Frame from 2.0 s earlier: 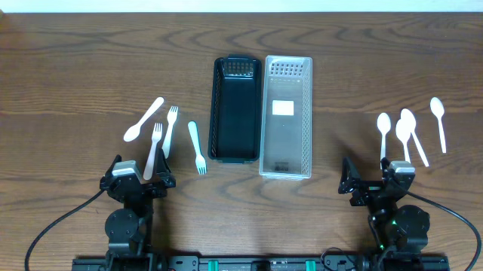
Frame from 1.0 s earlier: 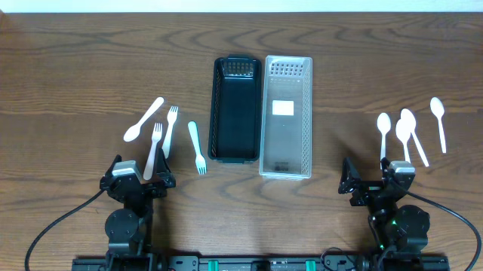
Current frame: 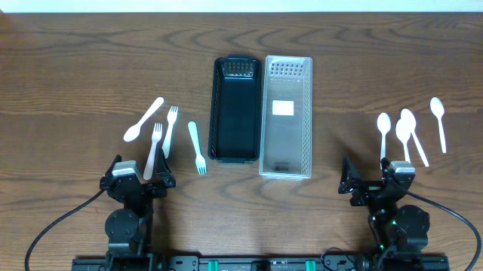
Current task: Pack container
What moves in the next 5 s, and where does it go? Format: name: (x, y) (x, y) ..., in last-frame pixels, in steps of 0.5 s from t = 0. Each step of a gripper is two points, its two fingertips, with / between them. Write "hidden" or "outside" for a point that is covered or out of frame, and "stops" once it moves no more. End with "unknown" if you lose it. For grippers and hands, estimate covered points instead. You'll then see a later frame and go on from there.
white plastic spoon: (383, 139) (383, 139) (383, 139) (383, 139) (383, 139) (383, 139) (384, 140) (385, 140) (347, 122) (309, 104) (292, 120)
robot's left gripper: (121, 156)/(160, 150) (121, 156)/(160, 150) (129, 154)/(168, 152) (143, 166)/(179, 163) (123, 119)/(166, 116) (126, 94)/(168, 100) (105, 109)/(149, 113) (93, 113)/(137, 114) stops
robot's right gripper: (345, 159)/(381, 160) (345, 159)/(381, 160) (336, 162)/(369, 159) (329, 162)/(362, 160) (344, 108)/(381, 112) (370, 124)/(403, 135) (374, 136)/(398, 144) (382, 142)/(386, 143) (379, 129)/(380, 129) (307, 99)/(308, 99) (281, 109)/(302, 109)

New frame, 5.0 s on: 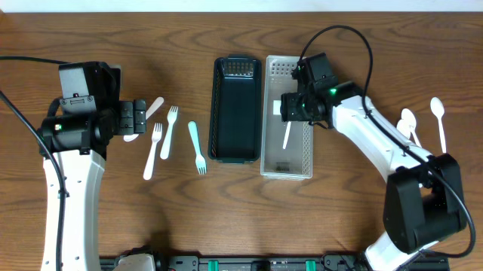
white plastic spoon: (405, 148) (405, 148) (405, 148) (405, 148) (389, 139) (348, 119) (308, 99) (295, 116) (287, 127) stops
white plastic spoon: (414, 135) (414, 135) (414, 135) (414, 135) (414, 135) (414, 135) (414, 135) (414, 135) (414, 136) (415, 136) (405, 124)
robot's right gripper: (281, 109)/(302, 109) (377, 92)/(417, 94) (387, 136)/(420, 140) (393, 138)/(420, 143) (395, 146)/(404, 147) (380, 139)/(380, 139) (305, 98)/(305, 98) (285, 103)/(307, 105) (399, 105)/(425, 111) (407, 129)/(430, 130) (411, 137)/(413, 137)

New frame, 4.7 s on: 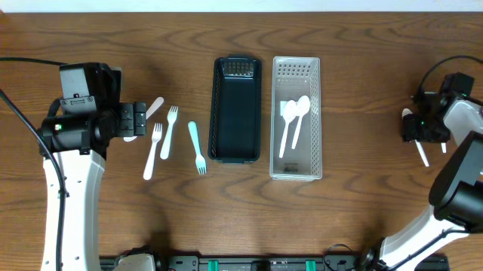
white plastic spoon: (415, 136) (398, 116) (381, 96) (323, 97) (300, 122) (305, 126) stops
white plastic spoon: (439, 123) (439, 123) (439, 123) hidden (439, 123) (439, 123) (439, 123) (439, 123) (436, 123) (407, 95) (367, 86)
robot's right gripper: (403, 136)/(423, 137) (411, 138)/(411, 138) (374, 92)/(374, 92) (294, 103)/(295, 103) (317, 77)/(351, 78) (429, 101)/(463, 112) (432, 127)/(458, 135) (434, 127)/(449, 131) (434, 130)/(439, 132) (415, 106)/(416, 107) (309, 99)/(310, 99)

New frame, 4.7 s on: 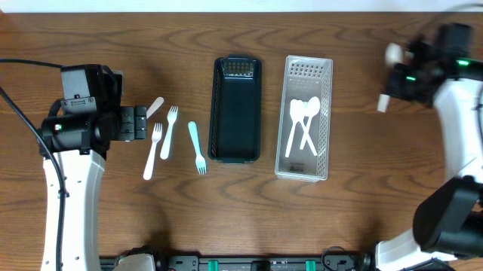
white plastic spoon: (389, 77) (353, 92) (317, 107) (288, 120) stops
white wide-handled spoon: (143, 120) (143, 120) (143, 120) (143, 120) (143, 120) (143, 120) (152, 113) (173, 97) (194, 80) (221, 96) (235, 112)
robot's left gripper: (94, 118)/(138, 120) (107, 117)/(149, 117) (108, 117)/(149, 111) (123, 123)/(157, 120) (133, 107)/(157, 116) (130, 115)/(149, 122) (139, 121)/(148, 124) (141, 119)/(142, 119) (187, 75)/(189, 76) (224, 106)/(226, 106) (230, 113)/(233, 113)
robot's right gripper: (377, 85)/(378, 85) (287, 111)/(303, 111) (334, 72)/(361, 76) (418, 105)/(441, 121) (414, 108)/(435, 123) (414, 111)/(434, 125) stops

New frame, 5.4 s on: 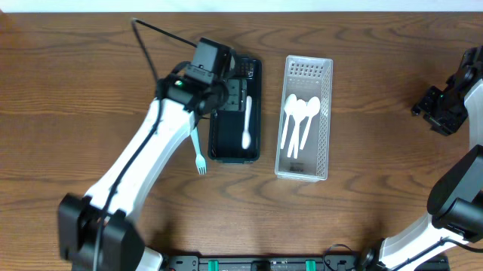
white plastic fork: hidden hidden hidden (152, 157) (146, 145) (163, 111) (217, 105) (234, 121) (231, 125) stops
robot's left gripper: (218, 93)/(244, 94) (147, 117)/(175, 119) (128, 145)/(152, 146) (140, 161)/(158, 162) (147, 160)/(149, 160) (152, 103)/(153, 103) (232, 109)/(233, 109) (223, 100)/(247, 103) (144, 121)/(172, 121) (149, 113)/(173, 117) (154, 115)/(178, 120)

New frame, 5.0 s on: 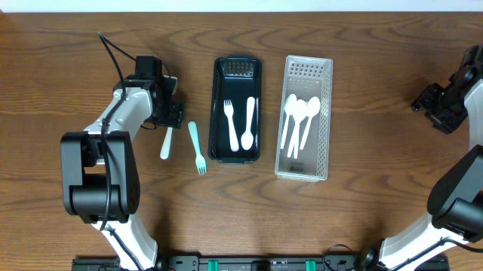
white plastic fork: (169, 132) (170, 135) (172, 130) (184, 102) (233, 120) (225, 125) stops
mint green plastic fork: (197, 148) (197, 148) (197, 148) (197, 148) (197, 148) (197, 148) (195, 149) (194, 150) (192, 151) (188, 144) (183, 137)
robot's left gripper: (154, 115)/(178, 120) (170, 116)/(182, 119) (172, 126)/(176, 127) (197, 72)/(203, 73) (234, 101)/(246, 104) (198, 78)/(234, 88) (164, 135)/(196, 129) (179, 150)/(201, 143) (189, 149)/(195, 147) (189, 149)/(191, 148) (182, 133)/(183, 133)

